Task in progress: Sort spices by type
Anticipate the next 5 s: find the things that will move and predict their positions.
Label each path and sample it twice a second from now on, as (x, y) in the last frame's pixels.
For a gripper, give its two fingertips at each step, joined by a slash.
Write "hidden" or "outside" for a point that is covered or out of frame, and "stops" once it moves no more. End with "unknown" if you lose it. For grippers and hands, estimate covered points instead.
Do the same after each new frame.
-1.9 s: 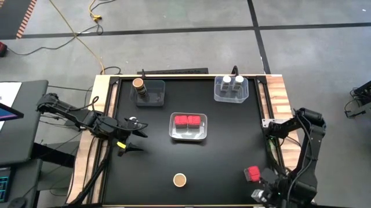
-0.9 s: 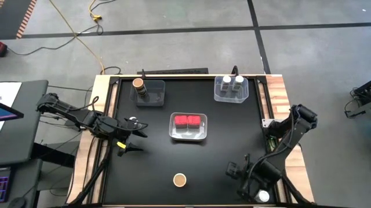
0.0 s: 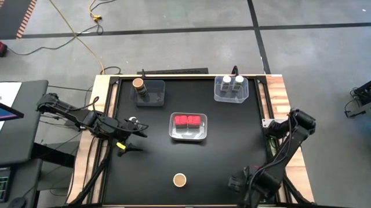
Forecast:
white-capped clear spice jar: hidden hidden hidden (259, 196) (258, 197) (257, 199) (255, 202) (252, 199) (245, 169) (237, 140) (230, 117)
robot's left gripper: (147, 138)/(143, 150) (148, 136)/(144, 148) (148, 134)/(145, 146) (148, 134)/(145, 146) (147, 133)/(145, 145) (147, 133)/(145, 145) (147, 133)/(145, 145) (147, 133)/(145, 145) (147, 133)/(145, 145) (147, 130)/(147, 141) (147, 125)/(148, 136)
robot's right gripper: (240, 192)/(253, 197) (241, 188)/(254, 188) (250, 193)/(259, 185) (261, 193)/(270, 184) (260, 199)/(268, 189) (259, 201)/(267, 192) (260, 202)/(266, 195) (253, 207)/(258, 200) (233, 157)/(237, 148) (233, 121)/(233, 113) (238, 119)/(234, 113)

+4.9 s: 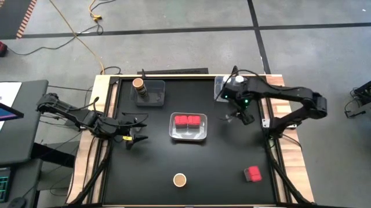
white-capped clear spice jar: (231, 117) (225, 121) (220, 124) (219, 124) (219, 123) (220, 122) (220, 122) (220, 122) (220, 122) (225, 111) (236, 93)
robot's right gripper: (237, 118)/(233, 111) (232, 120)/(225, 116) (229, 123)/(217, 115) (227, 123)/(216, 114) (223, 121)/(223, 107) (220, 119)/(226, 107) (217, 120)/(222, 108) (219, 126)/(224, 114) (220, 125)/(223, 116) (224, 118)/(227, 111) (239, 95)/(241, 88)

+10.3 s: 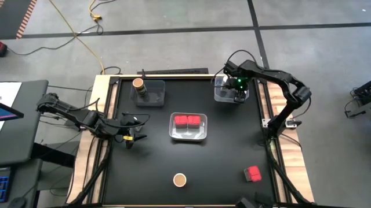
robot's left gripper: (145, 125)/(147, 136) (145, 125)/(147, 136) (145, 125)/(147, 136) (145, 125)/(147, 136) (145, 125)/(147, 136) (144, 124)/(146, 135) (129, 115)/(136, 123) (132, 122)/(138, 133) (134, 124)/(141, 132) (131, 121)/(141, 128) (127, 116)/(138, 122)
robot's right gripper: (240, 98)/(242, 91) (239, 99)/(241, 90) (238, 98)/(241, 89) (238, 92)/(242, 83) (226, 95)/(235, 92) (213, 133)/(221, 127) (217, 140)/(225, 133) (218, 141)/(225, 133) (217, 141)/(224, 133) (215, 140)/(222, 132) (214, 140)/(222, 132)

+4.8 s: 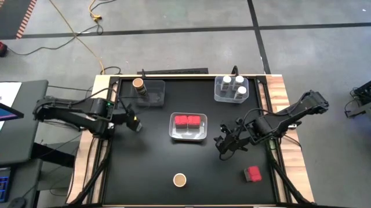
white-capped clear spice jar: (135, 124) (135, 124) (135, 124) (135, 125) (139, 134) (147, 146) hidden hidden hidden hidden (155, 158)
robot's left gripper: (126, 116)/(137, 122) (129, 118)/(139, 123) (131, 120)/(141, 126) (133, 123)/(139, 127) (137, 130)/(138, 136) (145, 140)/(139, 146) (156, 149)/(149, 152) (160, 156)/(150, 158) (160, 154)/(149, 158) (155, 150)/(145, 157) (141, 140)/(150, 147)

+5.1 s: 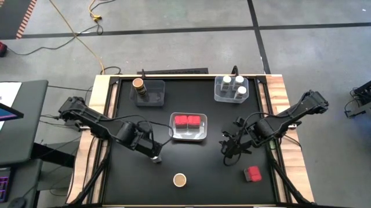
white-capped clear spice jar: (155, 158) (155, 158) (155, 158) hidden hidden hidden hidden hidden hidden hidden (206, 79)
robot's left gripper: (142, 143)/(153, 148) (143, 146)/(154, 148) (149, 154)/(161, 153) (149, 154)/(160, 151) (152, 156)/(163, 154) (153, 158)/(164, 155) (153, 160)/(163, 157) (152, 159)/(160, 158) (150, 137)/(158, 139) (180, 76)/(184, 83) (210, 70)/(210, 77)
robot's right gripper: (220, 143)/(225, 132) (229, 144)/(235, 134) (241, 143)/(246, 132) (243, 142)/(246, 132) (243, 142)/(246, 132) (243, 143)/(246, 133) (243, 143)/(246, 133) (243, 142)/(246, 132) (242, 137)/(246, 127) (238, 122)/(245, 116) (236, 116)/(244, 113)

